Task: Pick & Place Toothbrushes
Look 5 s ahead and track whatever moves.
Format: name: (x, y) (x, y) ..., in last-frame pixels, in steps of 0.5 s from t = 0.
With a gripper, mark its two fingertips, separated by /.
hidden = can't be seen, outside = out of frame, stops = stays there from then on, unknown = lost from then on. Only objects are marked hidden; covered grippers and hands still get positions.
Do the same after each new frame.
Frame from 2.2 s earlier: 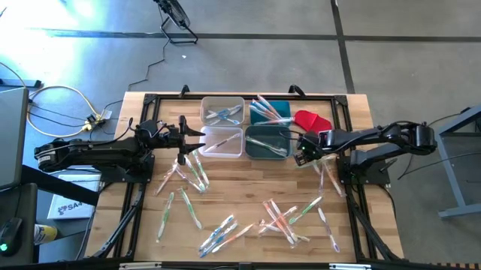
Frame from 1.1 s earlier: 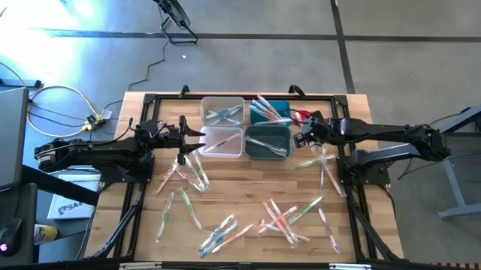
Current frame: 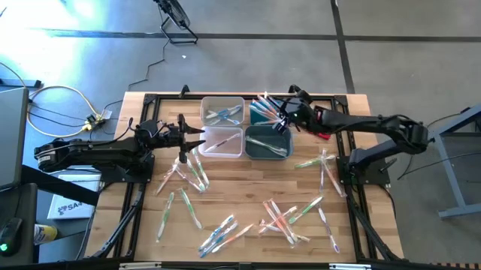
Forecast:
wrapped orange toothbrush: (277, 110) (274, 110) (271, 110) stops
robot's right gripper: (279, 108)/(280, 106) (274, 103)/(275, 101) (270, 107)/(270, 106) (263, 110)/(264, 108) (265, 108)/(265, 107) (268, 109)/(268, 106) (266, 113)/(267, 108) (262, 113)/(263, 109) (264, 119)/(266, 115) (266, 138)/(267, 135) (268, 172)/(269, 169)

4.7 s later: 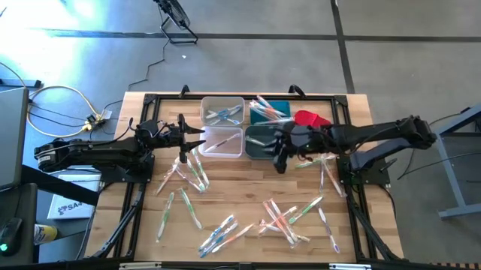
wrapped green toothbrush: (316, 161) hidden hidden hidden hidden hidden hidden hidden (313, 170) (310, 169) (300, 163)
wrapped orange toothbrush: (332, 177) (332, 177) (332, 177) (332, 177) (332, 177) (332, 177) (332, 177) (332, 177) (331, 184) (329, 190) (328, 191)
wrapped purple toothbrush: (322, 171) (322, 171) (322, 171) (322, 171) (322, 171) (322, 171) (322, 171) (322, 171) (320, 175) (315, 180) (313, 181)
robot's right gripper: (264, 151)/(265, 148) (279, 178)/(280, 175) (302, 172)/(303, 171) (312, 168)/(313, 166) (308, 168)/(311, 163) (305, 163)/(308, 157) (303, 167)/(306, 161) (301, 169)/(304, 163) (301, 169)/(302, 165) (300, 168)/(301, 166) (287, 163)/(288, 161)

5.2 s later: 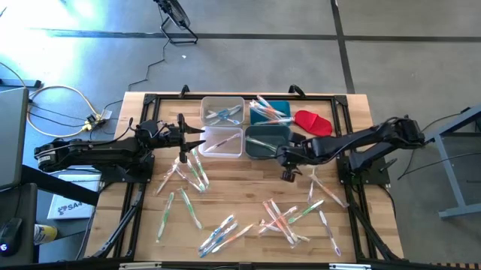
wrapped green toothbrush: (295, 160) (273, 149) (266, 142) stops
robot's right gripper: (281, 160)/(281, 158) (256, 147)/(257, 145) (252, 135)/(253, 133) (254, 129)/(255, 128) (259, 134)/(260, 133) (259, 136)/(261, 133) (257, 140)/(260, 135) (269, 165)/(270, 162) (297, 180)/(299, 178) (306, 185)/(308, 183) (318, 187)/(319, 186)

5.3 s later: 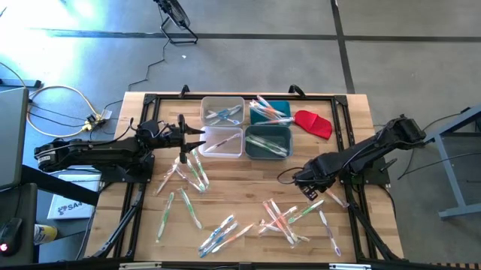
wrapped orange toothbrush: (328, 191) (328, 191) (328, 191) (328, 191) (328, 191) (325, 189) (313, 177) (293, 158) (278, 139) (274, 121) (274, 107)
robot's right gripper: (324, 186)/(324, 185) (321, 184)/(325, 181) (324, 188)/(328, 184) (325, 189)/(329, 186) (325, 188)/(326, 188) (324, 186)/(324, 186) (311, 176)/(311, 175) (288, 158)/(289, 157) (272, 136)/(273, 135) (271, 113)/(272, 113) (270, 102)/(271, 101)

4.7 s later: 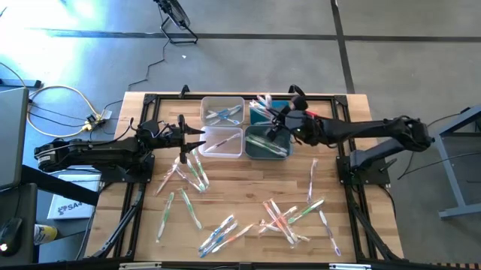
wrapped orange toothbrush: (274, 116) (274, 103) (274, 103) (274, 105) (272, 109) (270, 114) (269, 117) stops
robot's right gripper: (269, 109)/(270, 109) (271, 99)/(272, 98) (272, 99)/(273, 98) (271, 102)/(271, 101) (273, 106)/(273, 106) (272, 108)/(273, 106) (267, 115)/(268, 111) (267, 109)/(270, 105) (271, 129)/(274, 126) (287, 161)/(291, 159) (298, 168)/(302, 166)

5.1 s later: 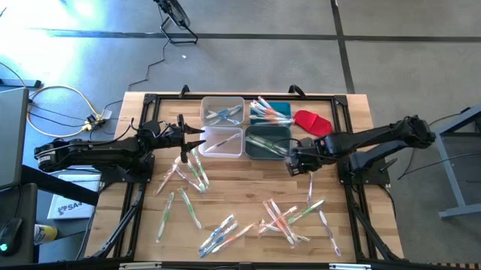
wrapped purple toothbrush: (312, 181) (312, 181) (312, 181) (312, 181) (312, 181) (312, 181) (312, 181) (312, 180) (313, 180) (306, 171) (295, 157)
robot's right gripper: (300, 169)/(304, 168) (303, 177)/(308, 176) (309, 187)/(314, 185) (310, 188)/(315, 187) (312, 194)/(318, 193) (317, 191)/(322, 191) (312, 188)/(316, 188) (312, 188)/(316, 188) (314, 188)/(315, 188) (313, 186)/(313, 186) (297, 171)/(297, 170)

